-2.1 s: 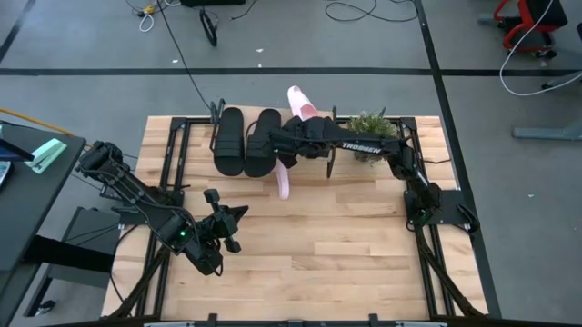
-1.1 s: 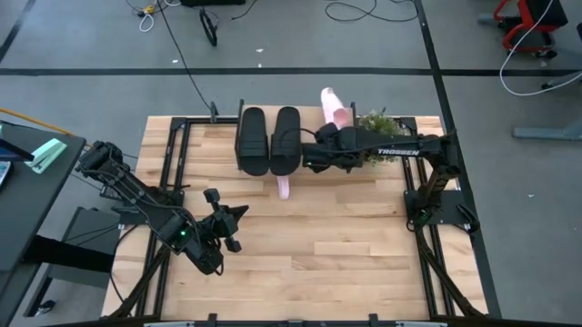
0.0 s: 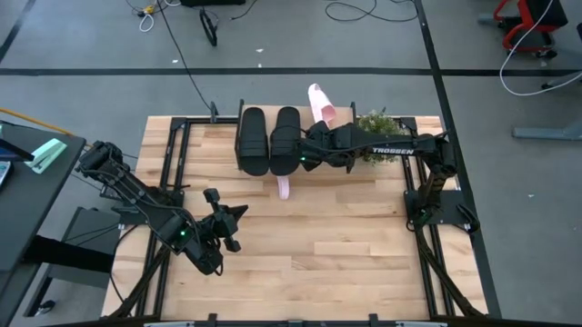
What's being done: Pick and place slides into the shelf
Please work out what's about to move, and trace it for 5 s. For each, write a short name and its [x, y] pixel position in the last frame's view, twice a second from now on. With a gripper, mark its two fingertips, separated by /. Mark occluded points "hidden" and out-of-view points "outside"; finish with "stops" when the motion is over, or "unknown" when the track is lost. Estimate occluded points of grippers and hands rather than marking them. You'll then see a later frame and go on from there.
pink slide sandal: [324, 112] [327, 112] [330, 113] [329, 115] [326, 116] [322, 116] [319, 116] [312, 120] stops
robot's right gripper: [325, 141]/[328, 139] [328, 141]/[331, 140] [331, 142]/[334, 140] [329, 144]/[332, 142] [324, 147]/[328, 145] [319, 149]/[323, 146] [319, 150]/[323, 146] [315, 154]/[322, 146] [313, 153]/[320, 145] [324, 159]/[329, 149] [325, 159]/[327, 148]

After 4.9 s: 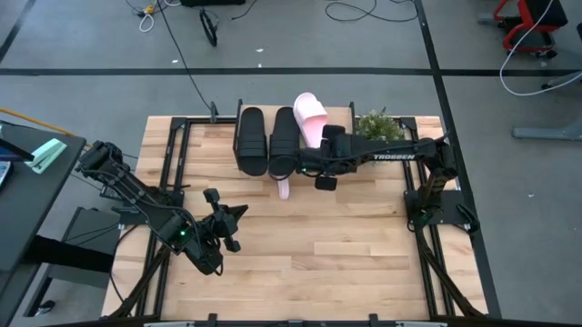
robot's right gripper: [325, 159]/[327, 148] [323, 160]/[324, 149] [325, 160]/[325, 157] [320, 156]/[320, 155] [314, 159]/[314, 158] [313, 158]/[314, 154] [314, 156]/[314, 153] [314, 155]/[315, 150] [314, 155]/[315, 150] [311, 167]/[312, 159] [297, 192]/[298, 183]

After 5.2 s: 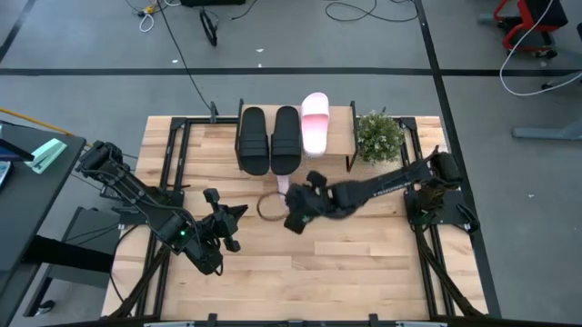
pink slide sandal: [283, 175] [283, 175] [283, 175] [282, 176] [281, 176] [279, 176] [276, 176] [276, 183] [276, 196] [277, 198] [282, 197]
robot's right gripper: [288, 200]/[292, 193] [287, 192]/[294, 186] [282, 191]/[291, 185] [281, 196]/[291, 190] [281, 195]/[290, 189] [278, 190]/[288, 185] [282, 189]/[282, 189] [282, 197]/[282, 197] [293, 215]/[293, 214] [299, 213]/[299, 213] [297, 214]/[300, 209]

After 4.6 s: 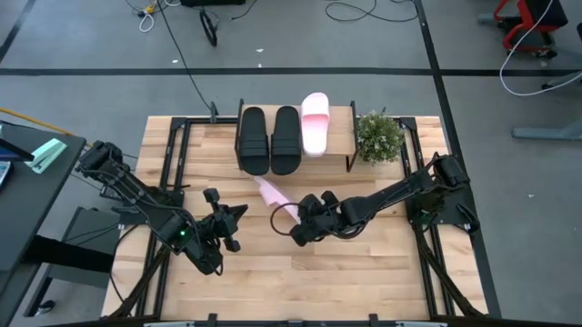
pink slide sandal: [277, 198] [284, 196] [282, 193] [281, 193] [280, 199] [291, 207] [315, 192] [324, 150] [333, 107] [336, 100] [338, 102]
robot's right gripper: [299, 213]/[299, 212] [296, 212]/[300, 207] [288, 209]/[294, 203] [288, 210]/[297, 200] [290, 213]/[296, 207] [305, 225]/[308, 222] [343, 205]/[347, 202] [361, 142]/[365, 142] [338, 120]/[342, 120] [341, 124]/[345, 124] [339, 124]/[343, 125]

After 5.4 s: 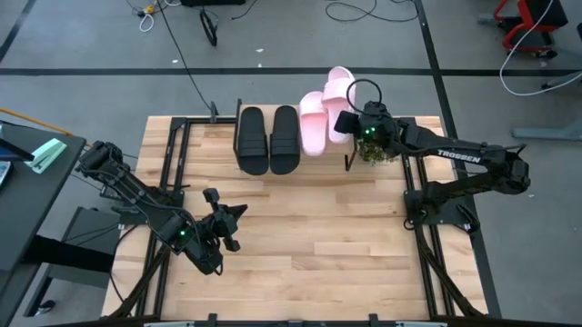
pink slide sandal: [339, 104] [337, 109] [337, 112] [339, 115] [338, 116] [337, 118] [336, 119] [335, 120] [336, 121] [338, 124] [340, 126]
robot's right gripper: [341, 118]/[344, 119] [339, 125]/[342, 126] [341, 131]/[344, 132] [341, 134]/[344, 135] [335, 134]/[342, 135] [331, 135]/[338, 135] [332, 137]/[341, 137] [331, 138]/[342, 137] [332, 137]/[343, 136] [337, 141]/[348, 138] [342, 129]/[353, 125]

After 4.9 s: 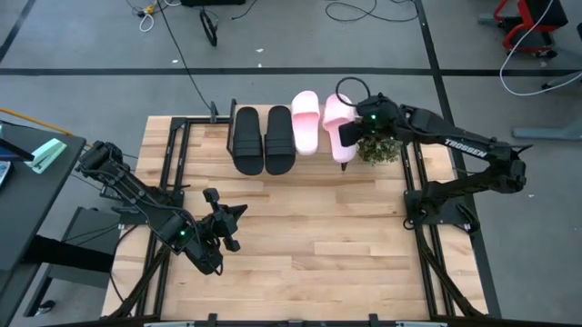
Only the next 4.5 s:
pink slide sandal: [340, 126] [339, 126] [339, 126] [339, 126] [339, 126] [339, 126] [339, 126] [340, 123] [341, 117] [341, 109]
robot's right gripper: [341, 130]/[352, 127] [338, 148]/[346, 136] [315, 164]/[317, 151] [318, 161]/[319, 150] [338, 167]/[335, 154] [345, 163]/[342, 149] [345, 161]/[343, 147] [340, 155]/[340, 151] [336, 144]/[336, 140] [330, 129]/[331, 125]

